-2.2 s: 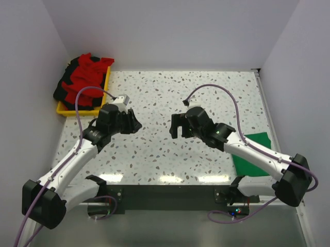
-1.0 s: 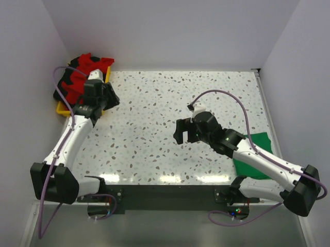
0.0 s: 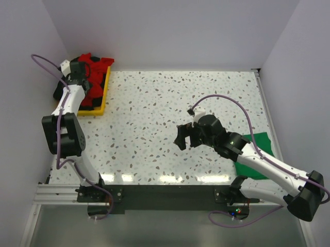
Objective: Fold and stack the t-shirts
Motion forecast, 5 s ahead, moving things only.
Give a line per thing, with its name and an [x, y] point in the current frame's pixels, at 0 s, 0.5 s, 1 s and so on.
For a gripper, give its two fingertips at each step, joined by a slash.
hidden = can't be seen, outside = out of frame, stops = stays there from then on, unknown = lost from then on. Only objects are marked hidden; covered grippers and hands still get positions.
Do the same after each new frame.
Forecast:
red t-shirt: [86, 78] [85, 75] [111, 76] [147, 91] [161, 111] [162, 114] [162, 114] [162, 114] [162, 112] [159, 111] [157, 110]
robot's left gripper: [82, 91]/[85, 88] [77, 66]/[77, 66] [103, 27]/[103, 27] [137, 44]/[137, 44] [145, 65]/[149, 64] [145, 105]/[149, 103] [142, 133]/[150, 131] [147, 133]/[151, 132] [139, 121]/[139, 121] [111, 86]/[111, 86] [102, 72]/[102, 72]
robot's right gripper: [175, 141]/[190, 135] [174, 142]/[189, 135] [172, 134]/[188, 127] [176, 128]/[193, 123] [179, 126]/[196, 122] [177, 130]/[193, 127] [171, 120]/[185, 117] [168, 118]/[181, 115] [184, 110]/[184, 110] [201, 99]/[201, 99] [215, 99]/[215, 99]

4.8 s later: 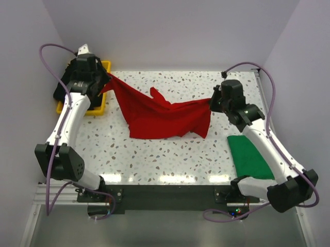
red t-shirt: [159, 114] [152, 102] [155, 112] [155, 116] [155, 116] [155, 116] [155, 116] [155, 116] [155, 116] [161, 109] [165, 117]
robot's left gripper: [108, 76]/[108, 76] [83, 43]/[83, 43] [125, 70]/[129, 68] [110, 103]/[117, 98] [102, 142]/[109, 136] [101, 146]/[108, 139] [105, 141]/[105, 141] [106, 136]/[106, 136] [107, 134]/[107, 134] [95, 105]/[95, 105] [69, 83]/[69, 83]
robot's right gripper: [210, 102]/[210, 102] [225, 91]/[225, 91] [214, 97]/[216, 98] [209, 115]/[216, 120] [203, 127]/[211, 131] [204, 129]/[212, 133] [204, 130]/[212, 134] [206, 127]/[214, 131] [209, 125]/[209, 125] [221, 99]/[221, 99] [253, 87]/[253, 87]

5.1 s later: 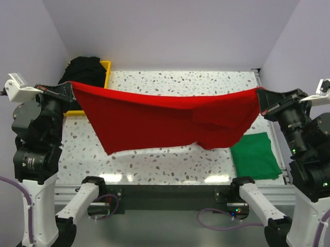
red t-shirt: [166, 120] [164, 105] [166, 71] [171, 76] [173, 104] [172, 108] [171, 111] stops
robot's left gripper: [69, 81]/[69, 81] [96, 52]/[96, 52] [86, 29]/[86, 29] [109, 99]/[109, 99] [113, 125]/[113, 125] [109, 135]/[109, 135] [109, 139]/[109, 139] stops
robot's right gripper: [259, 87]/[259, 87] [228, 60]/[228, 60] [239, 28]/[239, 28] [222, 94]/[222, 94] [215, 127]/[215, 127] [216, 138]/[216, 138] [215, 141]/[218, 144] [208, 157]/[214, 161] [204, 162]/[211, 167] [208, 163]/[208, 163] [214, 159]/[214, 159]

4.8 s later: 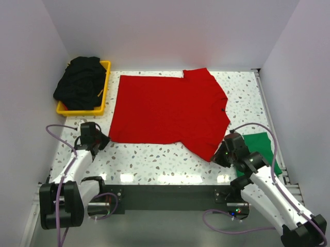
robot's left gripper: [109, 139]/[109, 139] [107, 140]/[107, 140] [107, 138]/[107, 138] [114, 121]/[114, 121] [114, 112]/[114, 112] [113, 112]/[113, 112] [113, 109]/[113, 109] [117, 109]/[117, 109] [113, 108]/[117, 104] [123, 111]/[125, 109] [124, 120]/[125, 119]
robot's right gripper: [211, 159]/[211, 159] [217, 160]/[217, 160] [218, 156]/[218, 156] [208, 127]/[208, 127] [210, 110]/[210, 110] [215, 108]/[215, 108] [221, 108]/[221, 108] [221, 109]/[221, 109] [221, 112]/[221, 112] [206, 114]/[212, 117] [194, 121]/[200, 124]

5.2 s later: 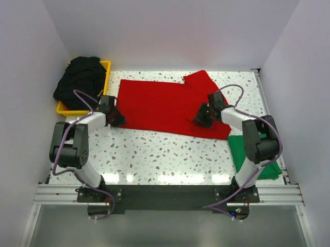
red t-shirt: [172, 107] [172, 107] [172, 107] [172, 107] [171, 107] [168, 110] [167, 119] [167, 125] stops
robot's left gripper: [124, 122]/[125, 121] [124, 123]/[125, 122] [124, 124]/[125, 123] [126, 116]/[127, 115] [126, 118]/[127, 118] [118, 130]/[118, 129] [114, 141]/[114, 140] [110, 132]/[112, 130] [114, 96]/[116, 94] stops
robot's right gripper: [193, 121]/[199, 124] [190, 119]/[196, 122] [184, 106]/[189, 109] [191, 108]/[198, 111] [200, 118]/[207, 121] [199, 125]/[210, 129] [199, 136]/[210, 142] [200, 132]/[211, 137] [191, 89]/[202, 91] [190, 85]/[201, 86] [193, 90]/[204, 90]

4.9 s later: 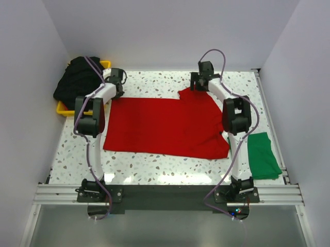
red t-shirt: [167, 125] [166, 124] [166, 124] [166, 123] [167, 123] [167, 122] [167, 124] [167, 130] stops
robot's left gripper: [114, 97]/[116, 96] [115, 95]/[116, 94] [115, 94]/[115, 94] [116, 94]/[116, 94] [117, 94]/[117, 94] [115, 93]/[115, 93] [113, 96]/[113, 96] [111, 105]/[111, 105] [110, 112]/[110, 112] [110, 115]/[110, 115] [107, 121]/[111, 117]
robot's right gripper: [193, 89]/[204, 89] [194, 88]/[205, 88] [194, 85]/[203, 86] [198, 86]/[198, 86] [206, 79]/[206, 79] [213, 85]/[213, 85] [218, 93]/[218, 93] [217, 113]/[217, 113] [217, 125]/[217, 125] [216, 131]/[216, 131] [211, 139]/[216, 141]

